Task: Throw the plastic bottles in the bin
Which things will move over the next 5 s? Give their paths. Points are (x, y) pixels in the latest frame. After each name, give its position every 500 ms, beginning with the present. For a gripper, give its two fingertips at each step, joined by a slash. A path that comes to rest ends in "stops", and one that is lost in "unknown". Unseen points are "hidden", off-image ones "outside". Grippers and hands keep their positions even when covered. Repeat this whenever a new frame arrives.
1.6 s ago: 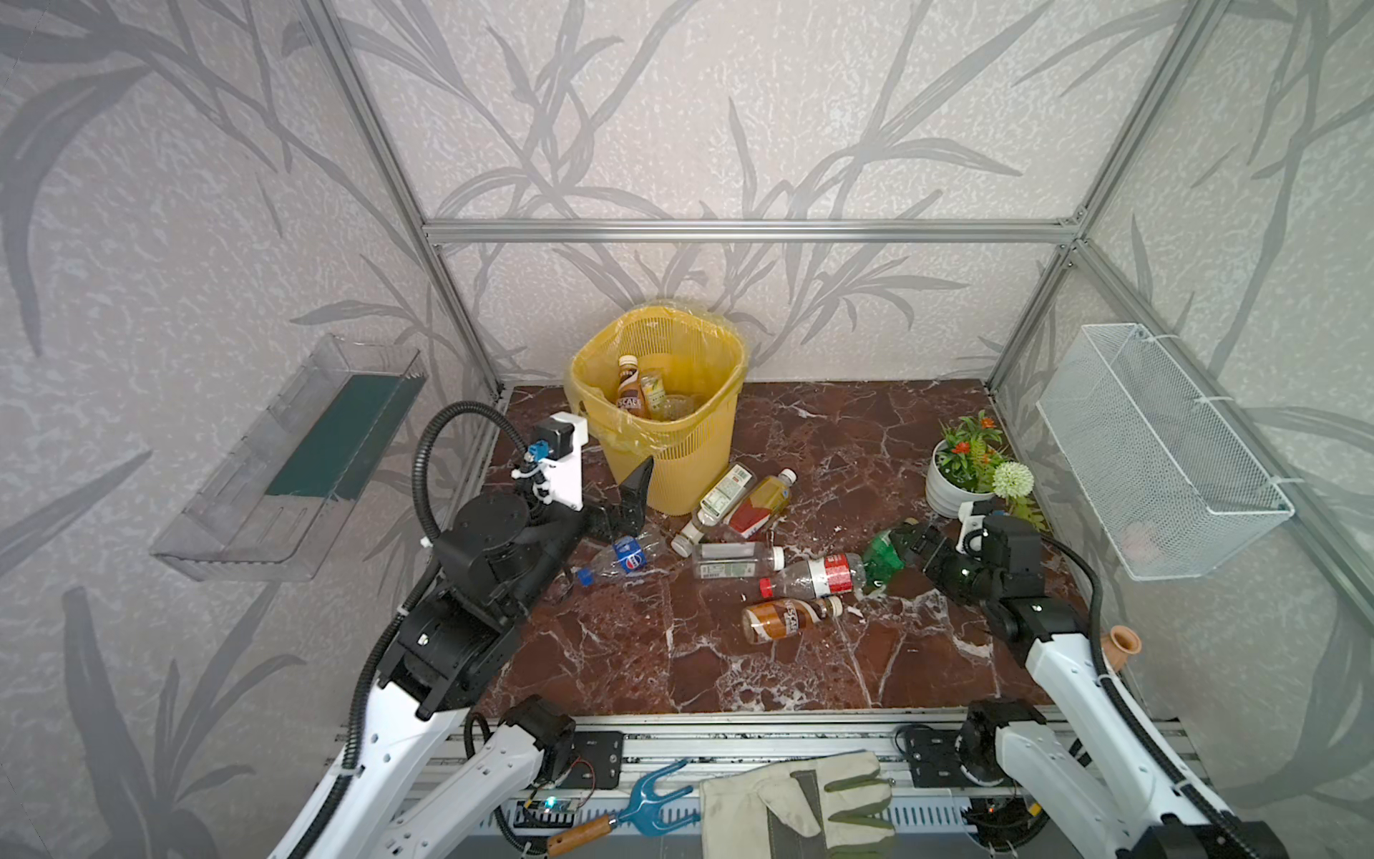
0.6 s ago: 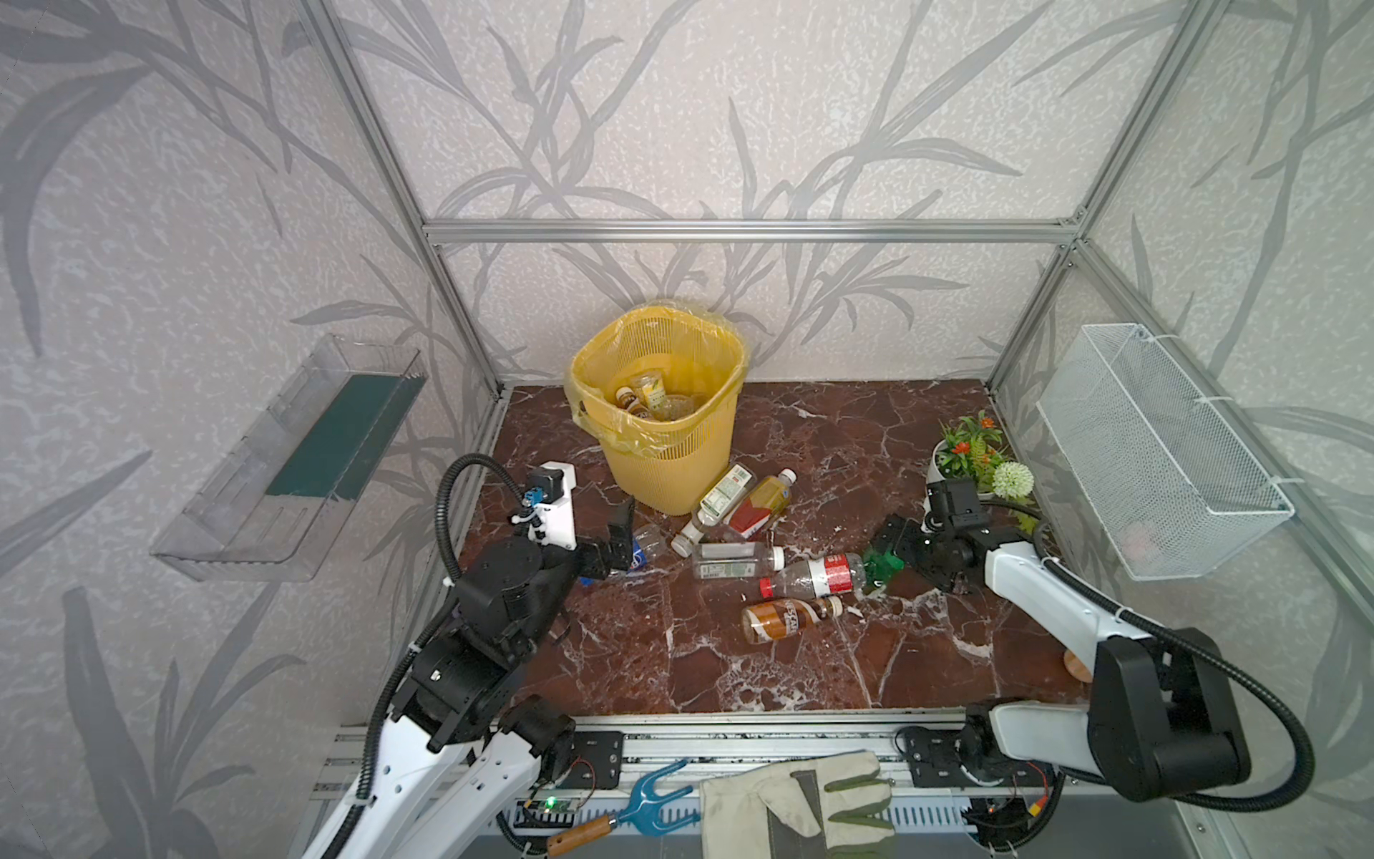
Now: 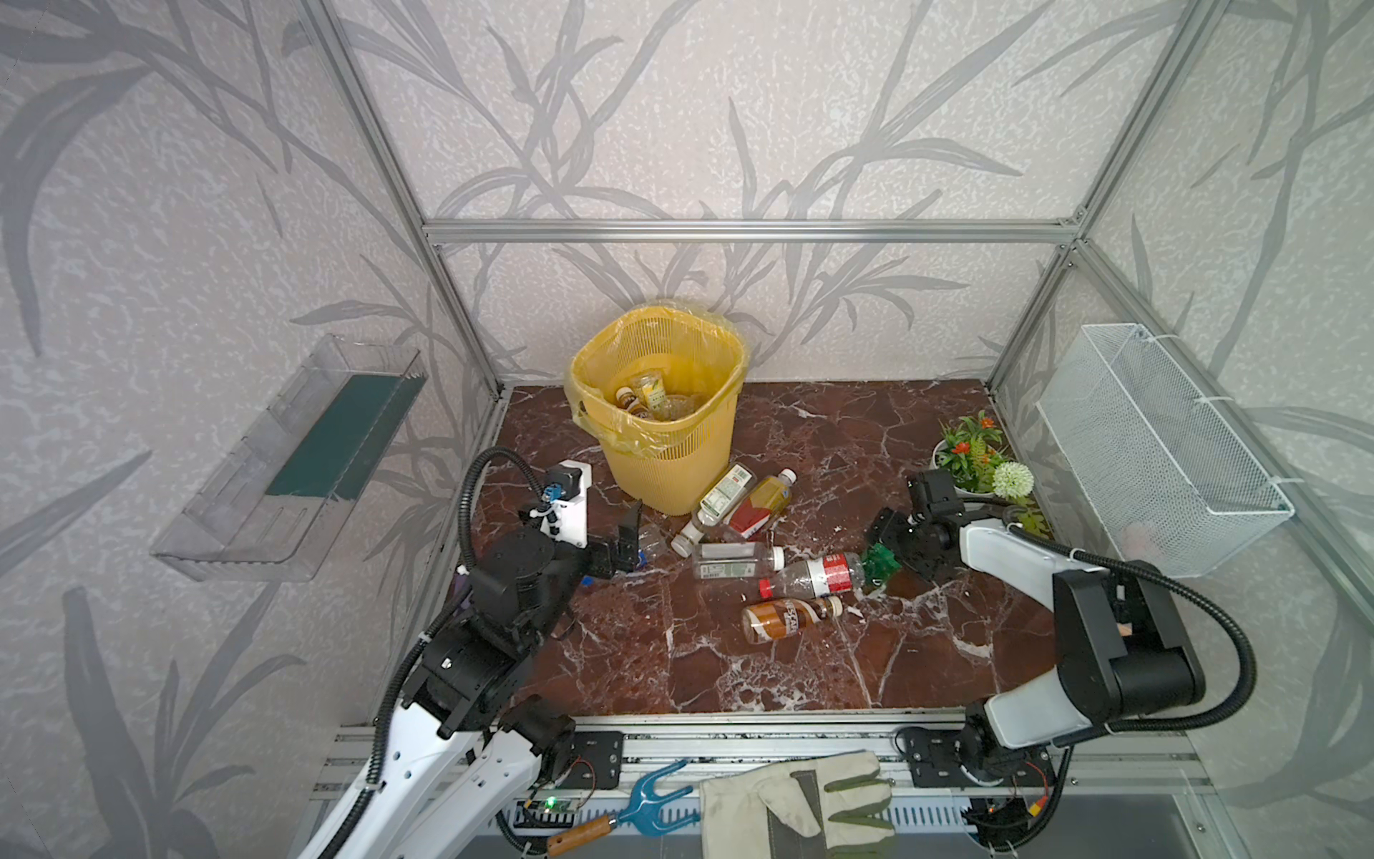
green plastic bottle: (885, 556) (887, 536) (896, 508) (862, 427) (712, 399) (648, 402) stops
left gripper: (582, 505)/(640, 503) (581, 512)/(635, 516) (577, 515)/(628, 519) (565, 515)/(613, 514) (560, 520)/(608, 520) (587, 525)/(635, 530) (628, 529)/(676, 542) (697, 558)/(730, 585) (777, 594)/(789, 639) (792, 603)/(800, 646) (788, 584)/(801, 625)
right gripper: (893, 569)/(872, 530) (891, 548)/(877, 516) (894, 520)/(887, 493) (864, 447)/(860, 417) (769, 363)/(750, 331) (782, 397)/(764, 364) (860, 491)/(853, 457) (895, 529)/(890, 495) (901, 542)/(897, 507) stops

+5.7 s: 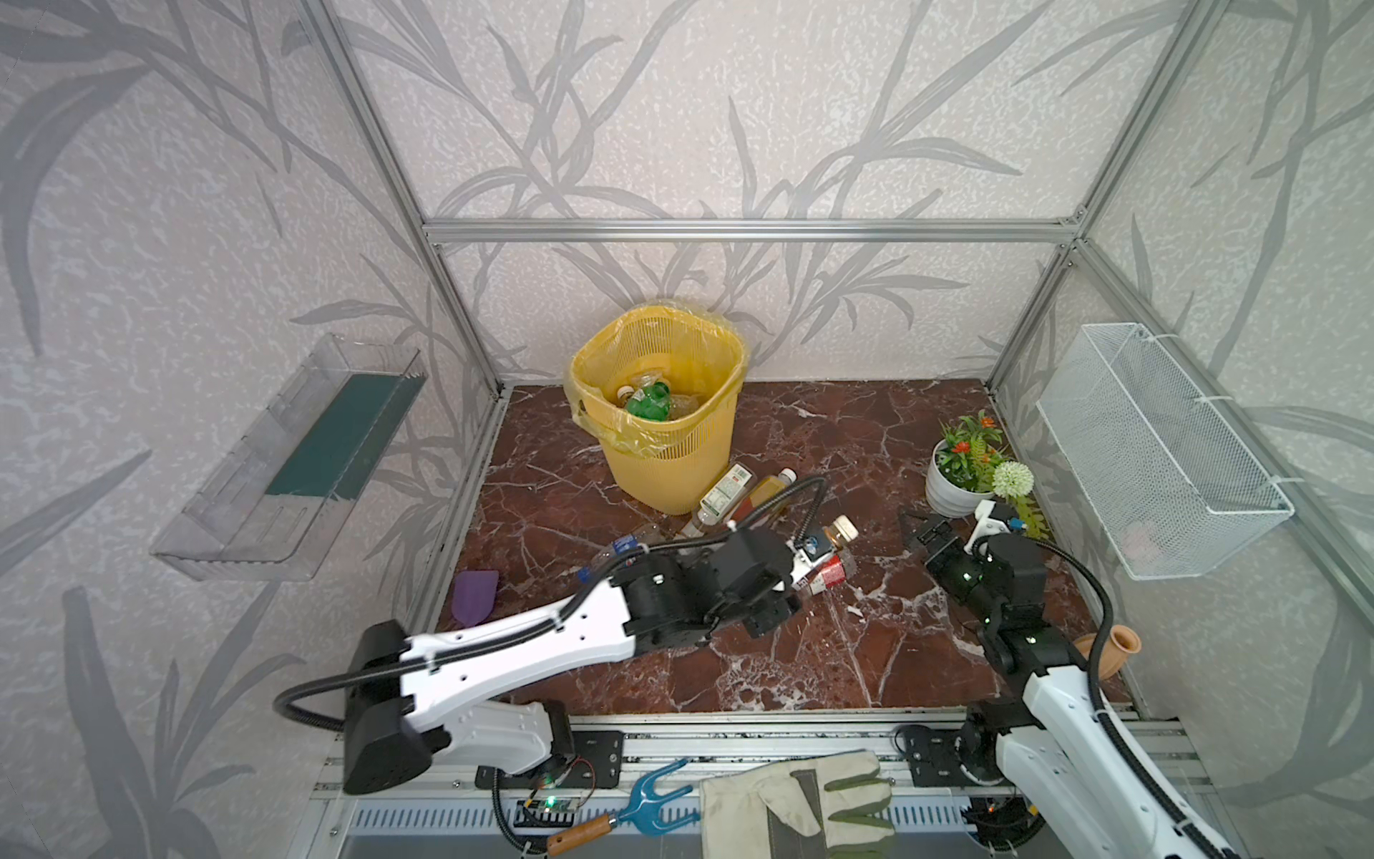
brown coffee bottle: (809, 554) (723, 428) (662, 337) (691, 380) stops
clear bottle with red label: (809, 576) (809, 576) (809, 576) (809, 576) (809, 576) (809, 576) (809, 576) (811, 579) (811, 583) (813, 588) (830, 540)
left gripper: (781, 554)/(801, 593) (699, 449)/(732, 470) (630, 369)/(678, 373) (618, 398)/(682, 401) (644, 472)/(701, 481) (728, 529)/(768, 553) (792, 553)/(818, 590) (805, 566)/(828, 607) (809, 570)/(830, 608) (809, 575)/(827, 606) (811, 529)/(837, 561)
right gripper: (906, 545)/(902, 511) (906, 545)/(902, 511) (906, 546)/(902, 512) (905, 548)/(901, 513) (903, 549)/(898, 514) (904, 552)/(900, 518) (911, 556)/(906, 522) (919, 556)/(917, 522) stops

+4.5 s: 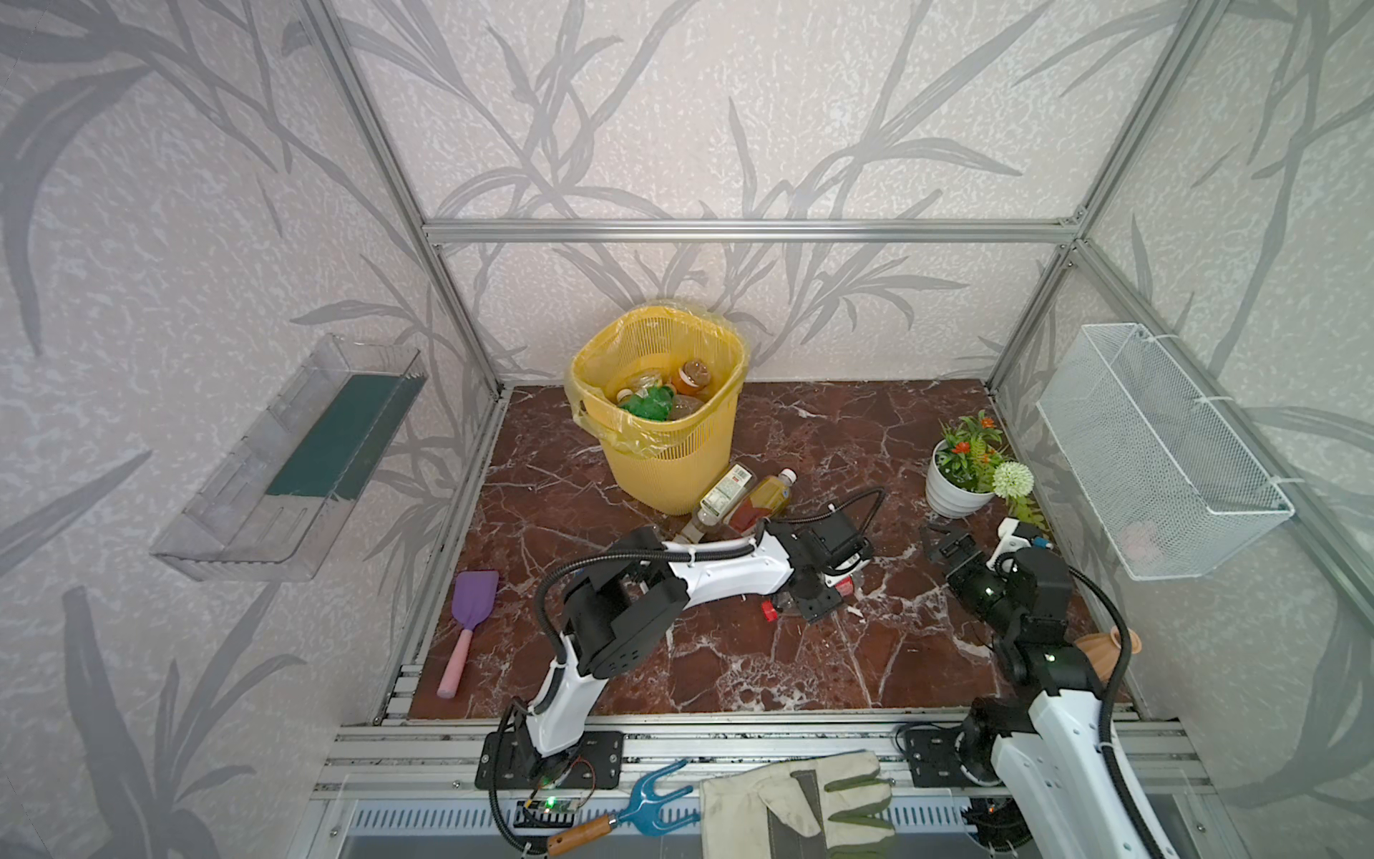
clear bottle with red label: (814, 588) (831, 537) (768, 476) (724, 389) (704, 382) (700, 395) stops
left gripper: (809, 576)/(827, 606) (811, 526)/(837, 558) (744, 478)/(783, 500) (698, 396)/(747, 408) (647, 374)/(709, 380) (603, 455)/(664, 454) (576, 520)/(626, 518) (560, 535)/(604, 543) stops
right gripper: (927, 556)/(927, 522) (927, 558)/(927, 524) (927, 557)/(927, 522) (927, 558)/(927, 523) (927, 560)/(926, 525) (922, 559)/(920, 525) (891, 553)/(882, 518) (789, 553)/(794, 524) (736, 573)/(746, 541) (729, 585)/(736, 550) (729, 591)/(734, 555)

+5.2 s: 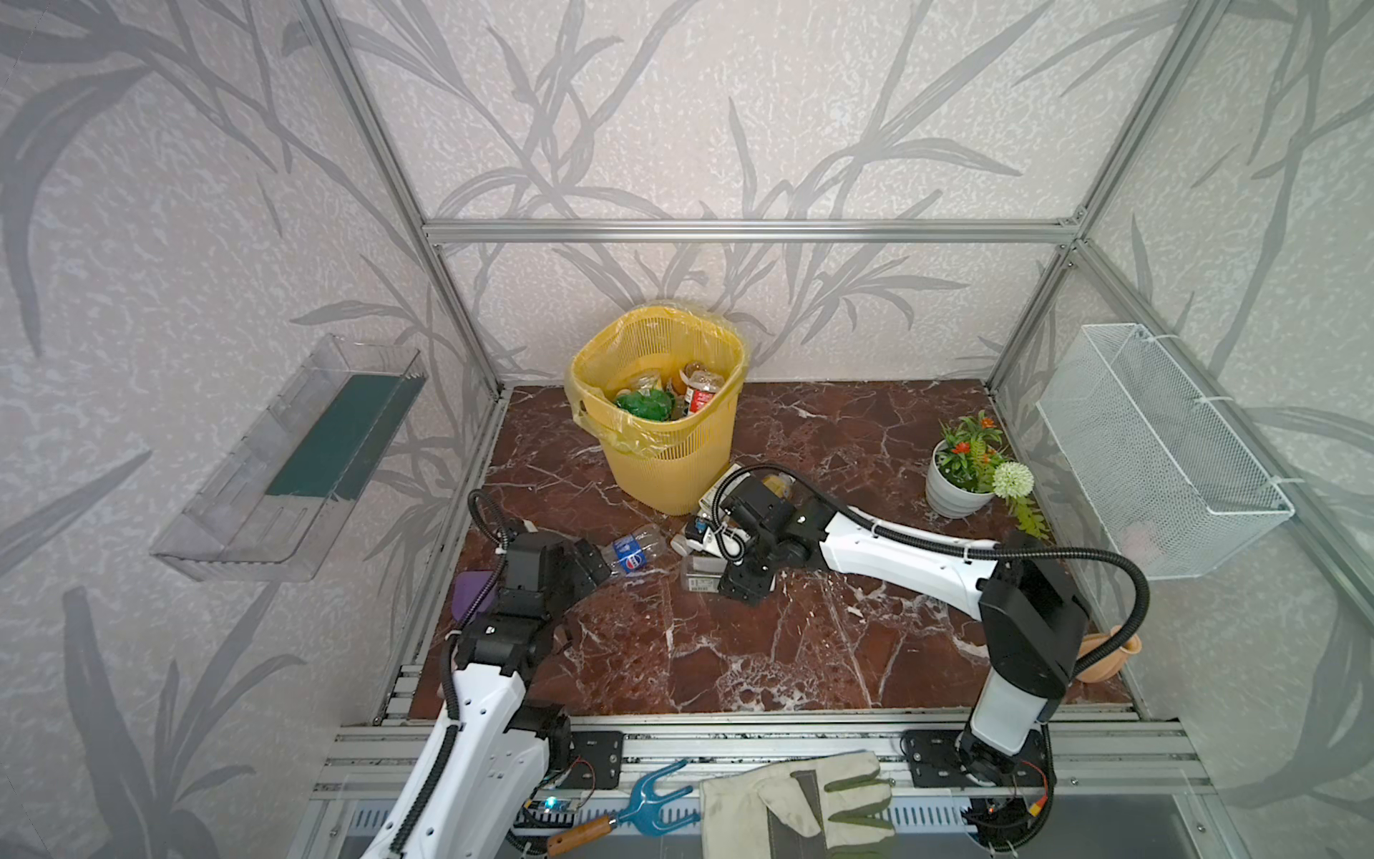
clear square bottle with white cap: (728, 573) (728, 576) (729, 582) (748, 555) (785, 465) (685, 363) (691, 387) stops
left gripper: (560, 539)/(601, 552) (560, 539)/(601, 552) (560, 539)/(601, 552) (560, 539)/(601, 552) (560, 538)/(601, 551) (560, 526)/(603, 539) (560, 530)/(603, 541) (618, 530)/(638, 567) (627, 536)/(643, 574) (632, 540)/(649, 577) (628, 546)/(663, 569)
right gripper: (730, 593)/(734, 556) (724, 593)/(728, 560) (725, 596)/(732, 567) (742, 565)/(760, 547) (779, 474)/(812, 465) (687, 339)/(719, 331) (777, 389)/(754, 344) (848, 509)/(831, 470) (884, 516)/(876, 479) (889, 519)/(881, 483) (899, 518)/(892, 480)

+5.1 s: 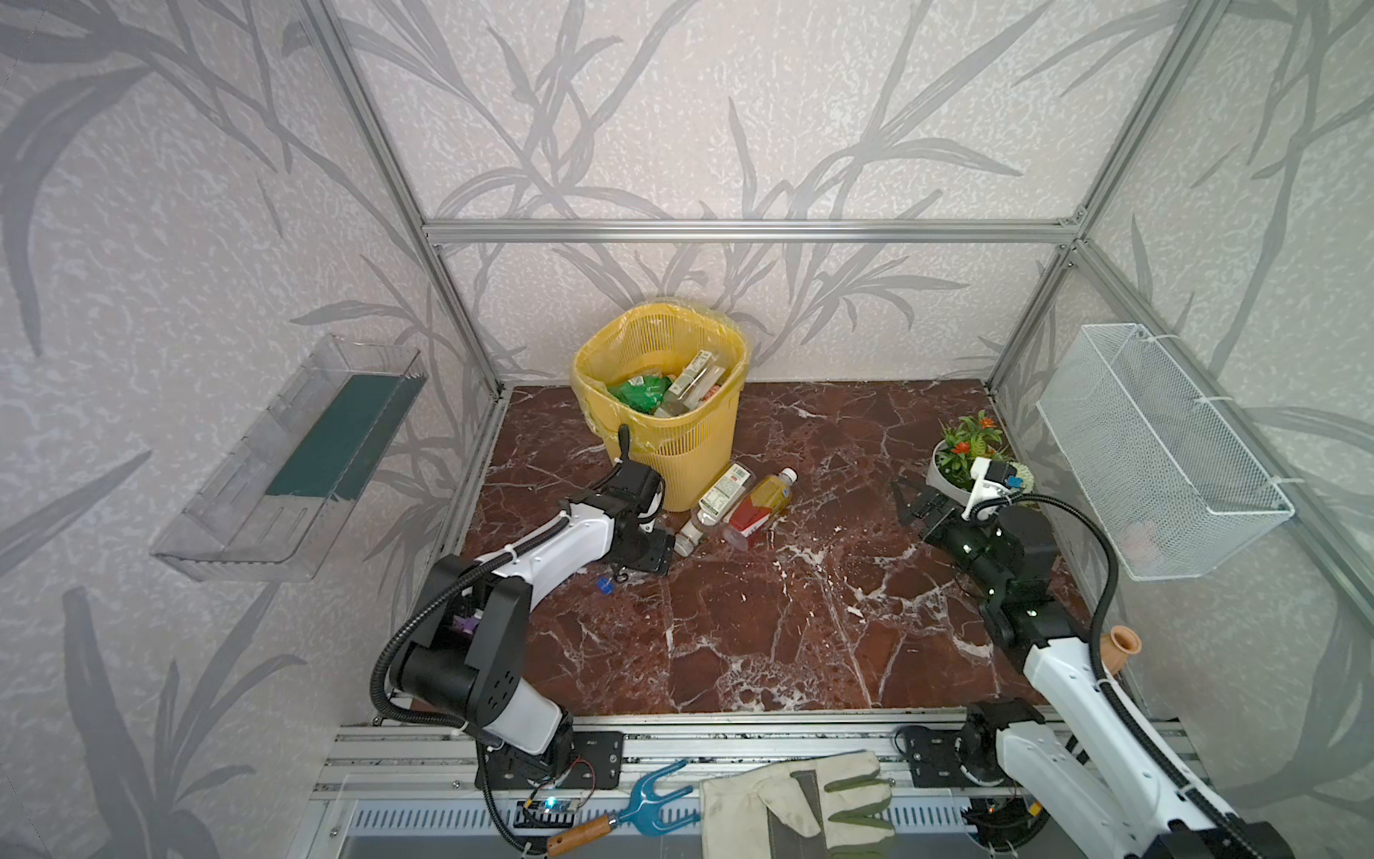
clear bottle with blue label: (633, 556) (635, 556) (636, 556) (640, 558) (651, 573) (655, 580) (655, 582) (655, 586) (648, 517) (640, 430) (631, 344)
left gripper: (627, 548)/(666, 567) (625, 552)/(666, 571) (621, 550)/(660, 567) (623, 556)/(667, 567) (629, 571)/(677, 581) (632, 577)/(680, 585) (638, 572)/(688, 578) (638, 575)/(678, 580) (630, 509)/(670, 511) (621, 425)/(661, 425) (612, 341)/(653, 339)

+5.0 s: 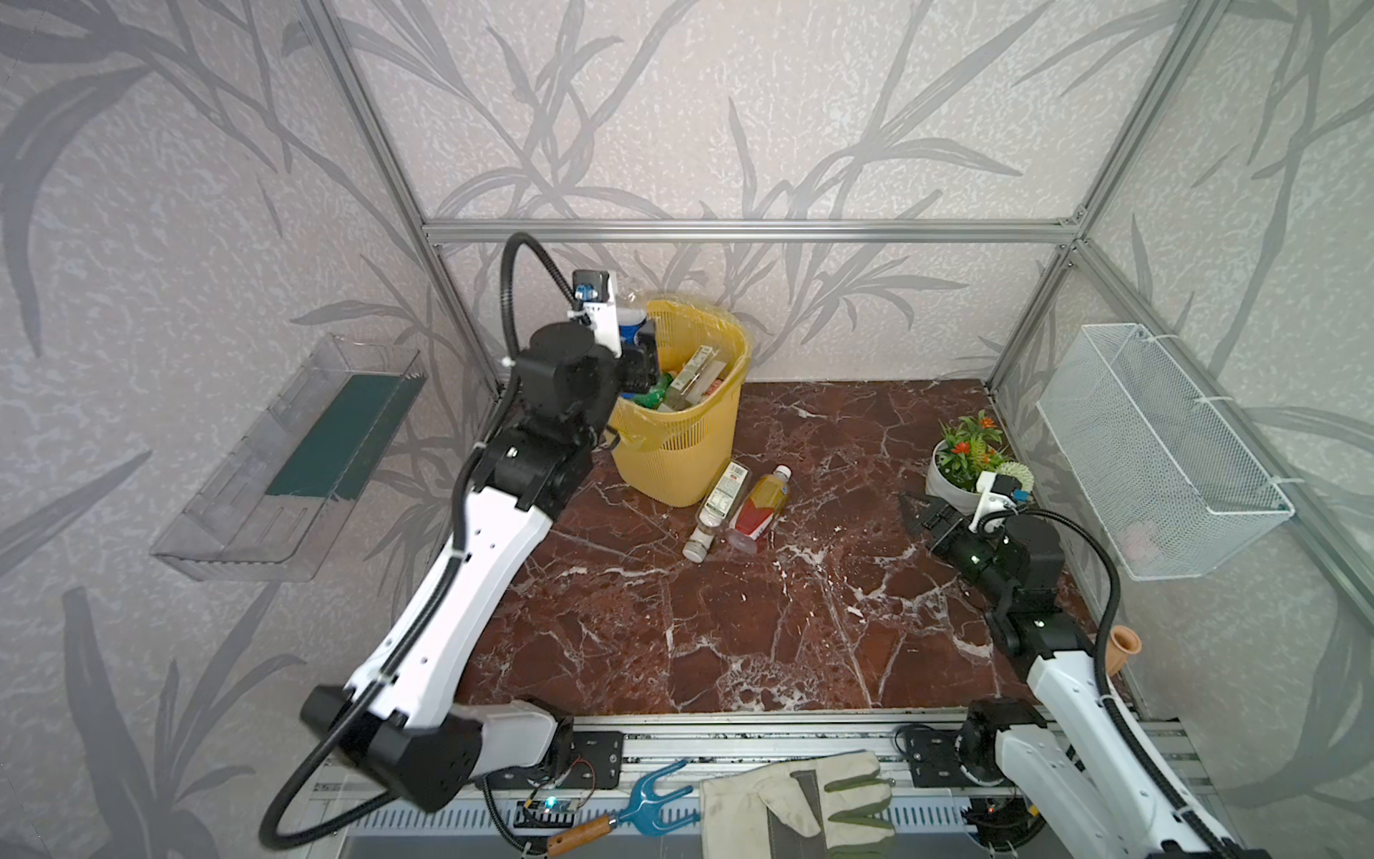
clear bottle with blue label: (631, 344) (687, 378) (698, 384) stops
yellow drink bottle with red label: (760, 509) (760, 509) (760, 509) (760, 509) (760, 509) hidden hidden hidden (767, 491) (740, 447) (678, 329)
left gripper: (612, 341)/(653, 339) (612, 375)/(672, 373) (582, 450)/(646, 445) (609, 512)/(661, 513) (678, 527)/(722, 540) (734, 517)/(781, 537) (746, 515)/(790, 536) (748, 515)/(788, 535) (743, 510)/(781, 529) (714, 486)/(756, 498) (661, 382)/(704, 389)
right gripper: (910, 530)/(904, 496) (910, 534)/(904, 498) (899, 535)/(890, 500) (879, 538)/(870, 503) (883, 540)/(876, 504) (911, 543)/(906, 508) (917, 545)/(913, 511) (917, 546)/(914, 513) (916, 547)/(913, 515) (913, 546)/(905, 514) (910, 541)/(902, 509)

